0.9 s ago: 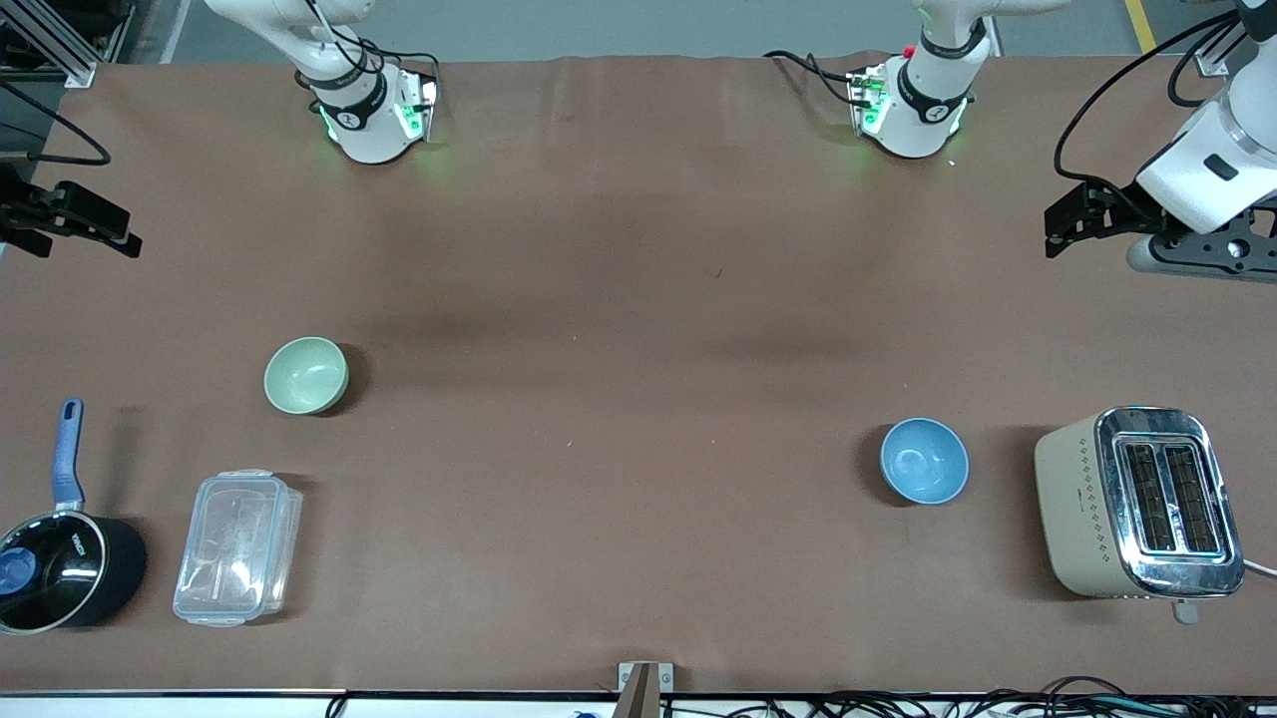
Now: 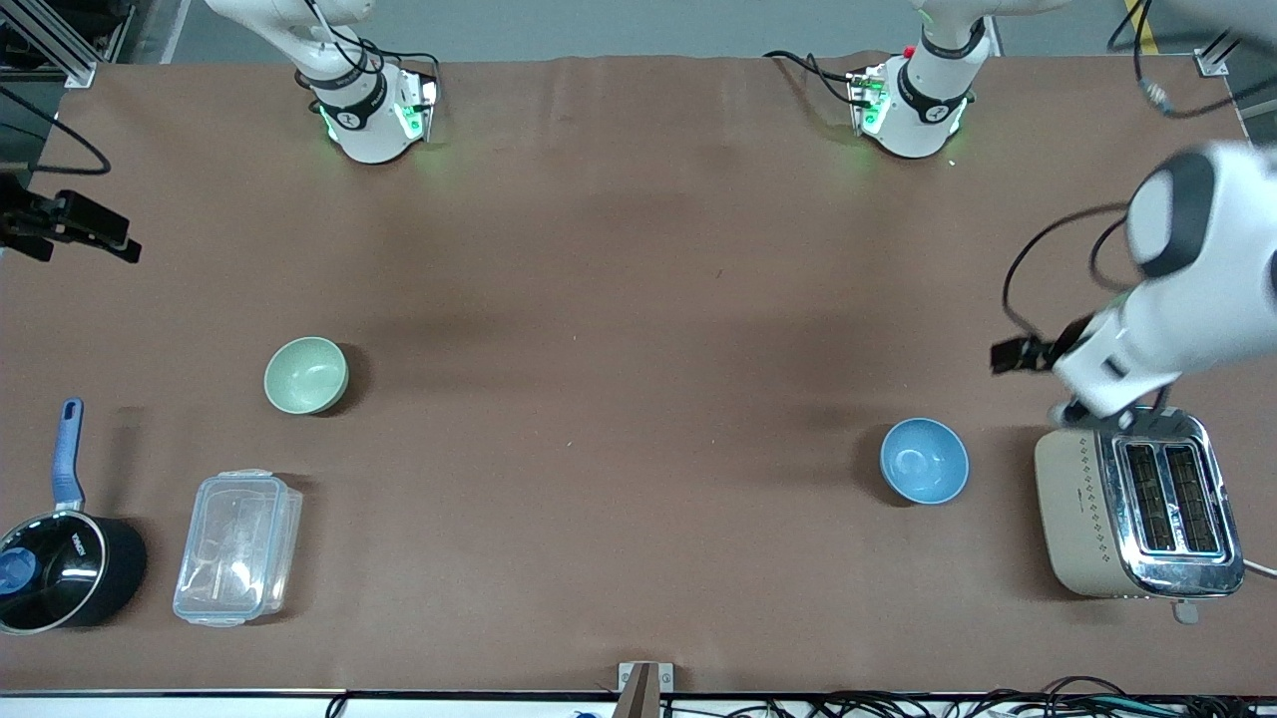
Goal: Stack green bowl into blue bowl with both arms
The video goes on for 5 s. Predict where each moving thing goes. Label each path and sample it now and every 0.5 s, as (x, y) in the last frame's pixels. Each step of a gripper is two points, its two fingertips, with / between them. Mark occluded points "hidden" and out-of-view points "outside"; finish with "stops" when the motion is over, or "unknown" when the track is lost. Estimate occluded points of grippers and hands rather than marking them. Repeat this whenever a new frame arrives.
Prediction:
green bowl: (305, 375) (305, 375) (305, 375) (305, 375) (308, 373) (354, 372) (441, 373) (529, 374) (584, 375) (603, 376) (622, 377)
blue bowl: (924, 461) (917, 461) (911, 461) (870, 465) (740, 428) (648, 392) (640, 389) (631, 386) stops
robot's left gripper: (995, 370)/(1063, 377) (939, 444)/(994, 449) (928, 469)/(956, 472) (921, 485)/(924, 485) (772, 440)/(775, 441) (658, 391)/(660, 391) (649, 407)/(676, 409) (845, 413)/(915, 407) (996, 332)/(1076, 330) (1018, 316)/(1100, 322) (1026, 321)/(1108, 327)
robot's right gripper: (57, 257)/(137, 258) (182, 349)/(240, 352) (244, 379)/(295, 381) (259, 379)/(299, 377) (276, 380)/(280, 380) (272, 364)/(276, 364) (371, 361)/(375, 362) (485, 361)/(488, 361) (560, 367)/(563, 368) (579, 364)/(582, 365) (583, 363)/(586, 364)

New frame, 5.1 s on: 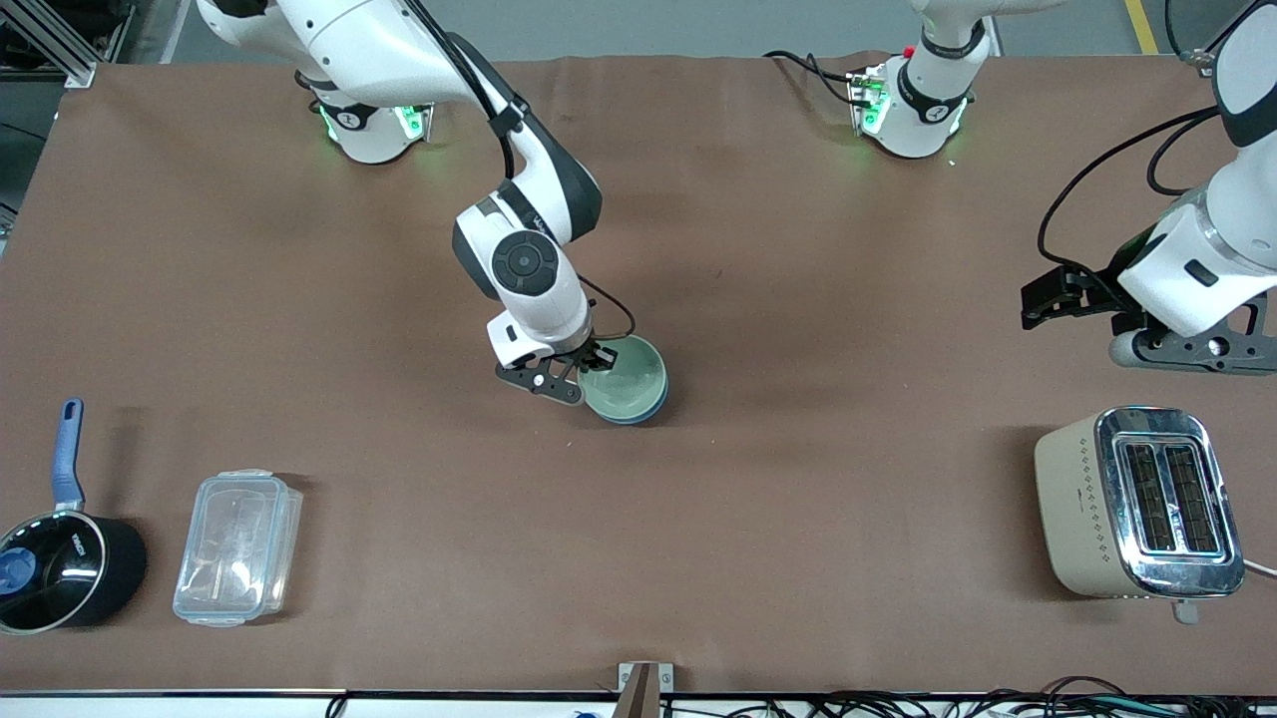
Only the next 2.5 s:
robot's left gripper: (1027, 322)/(1109, 327) (1038, 323)/(1121, 328) (1041, 320)/(1124, 325) (1040, 285)/(1126, 293) (1050, 242)/(1135, 247) (1044, 239)/(1129, 245)
robot's right gripper: (583, 364)/(586, 365) (587, 364)/(592, 365) (576, 365)/(597, 372) (430, 365)/(490, 383) (206, 341)/(274, 355) (50, 269)/(125, 278)

